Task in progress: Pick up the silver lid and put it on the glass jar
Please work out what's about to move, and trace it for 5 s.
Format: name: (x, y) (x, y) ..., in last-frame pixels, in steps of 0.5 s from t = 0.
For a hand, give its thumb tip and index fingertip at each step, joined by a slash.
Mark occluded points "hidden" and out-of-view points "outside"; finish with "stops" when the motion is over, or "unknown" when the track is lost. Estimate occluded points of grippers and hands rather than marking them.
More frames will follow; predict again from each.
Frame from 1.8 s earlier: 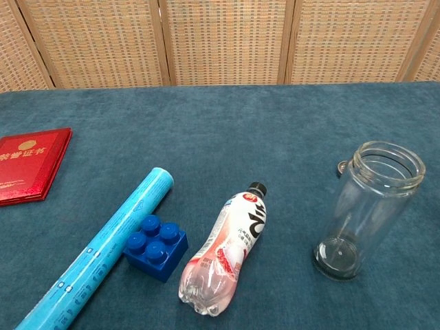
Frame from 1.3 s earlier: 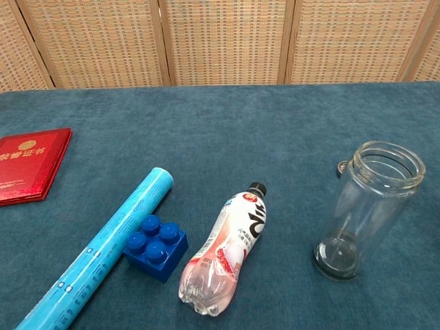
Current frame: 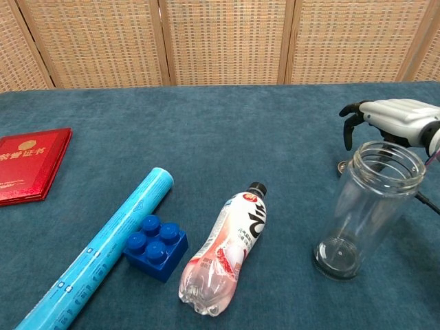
silver strainer lid: (351, 170) (351, 170) (351, 170) (351, 170) (351, 170) (351, 170) (353, 169) (352, 160) (355, 137) (397, 76) (431, 44)
right robot hand: (374, 173)/(349, 150) (372, 173)/(350, 154) (370, 172)/(351, 156) (366, 170)/(351, 160) (362, 169)/(351, 162) (359, 164)/(353, 159) (357, 162)/(355, 157) (355, 154)/(355, 151) (351, 129)/(360, 125) (397, 66)/(406, 60) outside

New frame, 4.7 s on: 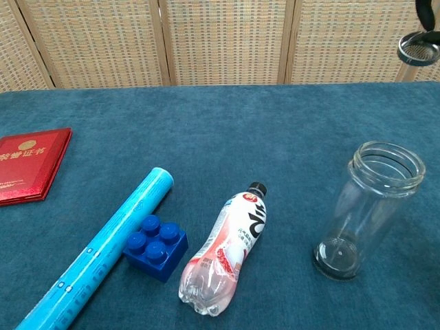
silver strainer lid: (419, 49) (439, 41) (439, 76) (436, 92) (419, 116) (399, 129) (378, 142) (364, 151) (371, 152) (383, 147) (389, 151)
right robot hand: (421, 37)/(430, 30) outside (439, 60)/(439, 51) (437, 76)/(439, 66) (417, 100)/(432, 91) (396, 114)/(410, 105) (374, 127)/(386, 120) (361, 138)/(372, 130) (370, 139)/(381, 132) (378, 133)/(389, 126) (385, 138)/(396, 130)

